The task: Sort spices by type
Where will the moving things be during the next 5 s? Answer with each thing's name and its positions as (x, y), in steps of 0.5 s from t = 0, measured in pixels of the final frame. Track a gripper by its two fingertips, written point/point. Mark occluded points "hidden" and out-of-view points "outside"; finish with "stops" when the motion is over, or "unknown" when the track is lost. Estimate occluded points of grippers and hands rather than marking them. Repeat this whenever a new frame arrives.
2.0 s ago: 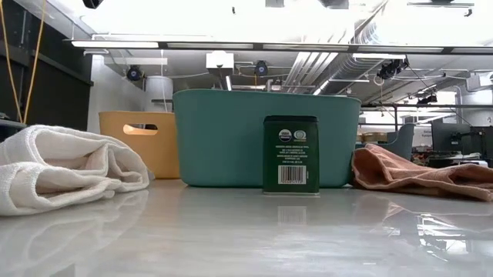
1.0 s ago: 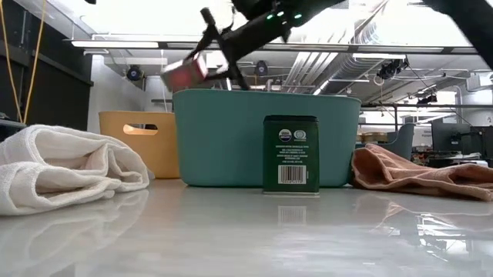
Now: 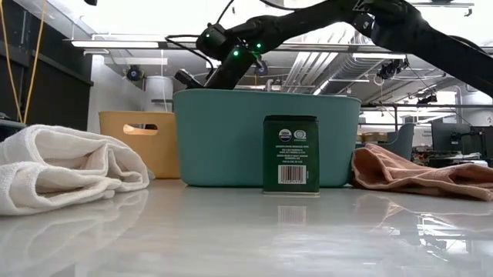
yellow plastic bin: (145, 145) (146, 145) (149, 145) (153, 145) (157, 145) stops
robot's left gripper: outside outside outside outside outside outside outside outside outside (170, 67)/(170, 67) (151, 108)/(151, 108)
robot's right gripper: (182, 119)/(198, 130) (184, 119)/(201, 130) (186, 118)/(202, 128) (188, 124)/(204, 133) (191, 125)/(207, 134) (191, 126)/(208, 134) (190, 126)/(212, 136) (190, 110)/(210, 124) (208, 118)/(228, 134) (264, 83)/(281, 92) (296, 83)/(297, 83)

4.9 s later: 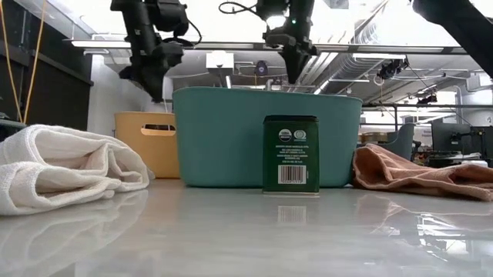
robot's left gripper: (157, 103)/(157, 103) (156, 122)/(156, 122) (168, 143)/(168, 143) (193, 137)/(193, 137) (143, 116)/(143, 116) (141, 141)/(141, 141) (172, 146)/(172, 146) (172, 142)/(172, 142) (203, 122)/(203, 122) (201, 147)/(201, 147) (200, 145)/(200, 145)
robot's right gripper: (291, 83)/(292, 84) (312, 75)/(312, 75) (321, 87)/(321, 87) (312, 85)/(312, 85) (308, 84)/(308, 84) (302, 81)/(302, 81) stops

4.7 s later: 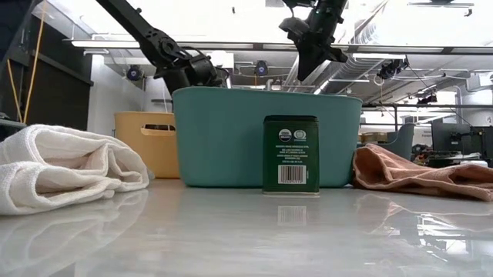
green spice tin: (291, 155) (291, 155) (291, 155) (291, 155) (291, 155) (291, 155) (291, 155) (291, 155) (291, 155) (293, 147) (304, 102)
robot's left gripper: (203, 147)/(203, 147) (195, 146)/(195, 146) (191, 139)/(191, 139) (197, 104)/(197, 104) outside outside outside stops
robot's right gripper: (300, 80)/(300, 80) (299, 80)/(299, 80) (297, 79)/(297, 79) (296, 79)/(296, 79) (267, 49)/(271, 57) outside/(287, 23) (288, 64)/(284, 81) (292, 88)/(287, 96) (300, 114)/(295, 117) (296, 136)/(292, 135) (312, 48)/(308, 63)

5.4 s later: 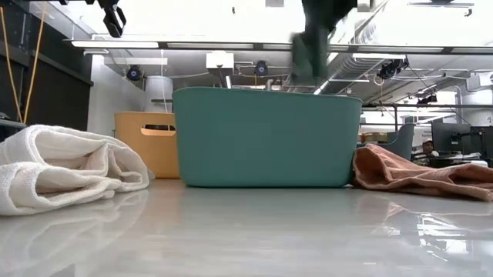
robot's left gripper: outside outside outside outside outside outside outside outside outside outside (75, 7)/(75, 7)
robot's right gripper: (307, 40)/(316, 45) (301, 119)/(314, 120) (300, 138)/(317, 140) (299, 138)/(316, 139) (300, 138)/(317, 141) (297, 138)/(314, 140) (297, 137)/(313, 139) (289, 141)/(314, 144) (275, 119)/(301, 124) (245, 67)/(267, 79) (243, 67)/(263, 79)

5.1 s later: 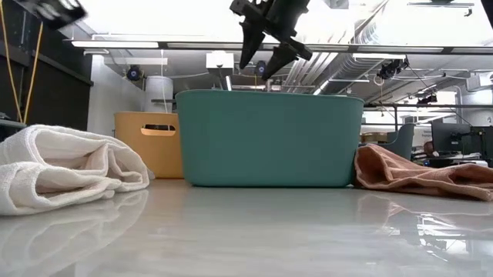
robot's right gripper: (242, 68)/(262, 79) (243, 65)/(244, 66) (245, 64)/(245, 64) (249, 66)/(249, 66) (249, 66)/(249, 66) (249, 66)/(249, 66) (249, 66)/(249, 66) (249, 66)/(249, 66) (253, 68)/(253, 68) (253, 69)/(253, 69) (293, 37)/(293, 37)

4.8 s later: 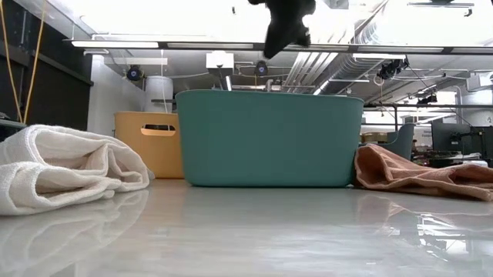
green black pepper tin: hidden hidden hidden hidden hidden (12, 132) (12, 132) (12, 132) (31, 134) (62, 137) (143, 143)
robot's left gripper: outside outside outside outside outside outside outside outside outside outside (164, 98)/(164, 98)
robot's right gripper: (265, 56)/(265, 56) outside outside outside outside outside outside stops

